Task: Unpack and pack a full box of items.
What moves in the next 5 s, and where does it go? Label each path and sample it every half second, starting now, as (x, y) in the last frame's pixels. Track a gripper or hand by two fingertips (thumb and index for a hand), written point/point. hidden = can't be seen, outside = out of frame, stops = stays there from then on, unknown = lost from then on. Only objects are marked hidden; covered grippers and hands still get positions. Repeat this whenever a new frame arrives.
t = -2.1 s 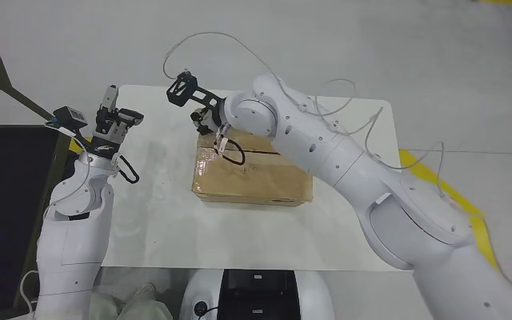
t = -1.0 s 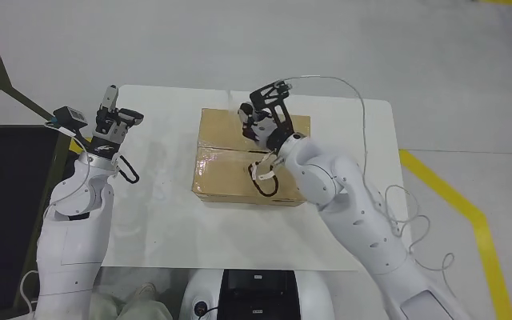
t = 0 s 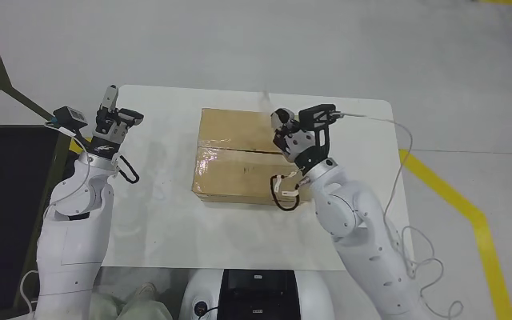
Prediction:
clear adhesive tape strip: (247, 128) (252, 132) (255, 135) (254, 137) (252, 138) (253, 139) (254, 139) (255, 141) (256, 143) stops
robot's right gripper: (271, 113)/(272, 113) (277, 120)/(286, 118) (292, 125)/(304, 125) (288, 113)/(302, 112) (273, 113)/(289, 109) (269, 117)/(281, 113) (277, 109)/(278, 109) (297, 120)/(297, 120) (305, 125)/(312, 126) (311, 133)/(316, 134) (329, 138)/(334, 139)

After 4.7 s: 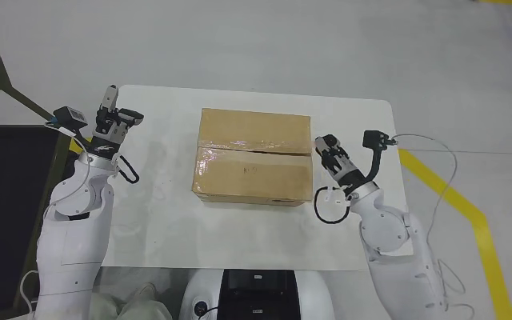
robot's right gripper: (314, 137)/(319, 138) (332, 133)/(333, 133) (288, 116)/(288, 116) (246, 122)/(246, 122) (238, 127)/(239, 127) (223, 129)/(223, 129) (193, 144)/(194, 144) (194, 145)/(195, 145) (204, 149)/(204, 149) (229, 147)/(229, 147) (251, 147)/(251, 147)

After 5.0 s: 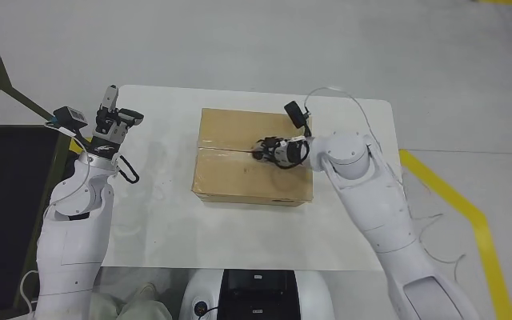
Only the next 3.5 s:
robot's right gripper: (251, 147)/(251, 147) (272, 145)/(273, 146) (292, 146)/(292, 147) (310, 148)/(310, 148) (329, 143)/(329, 143) (364, 130)/(364, 131) (372, 115)/(371, 143) (373, 115)/(372, 145)

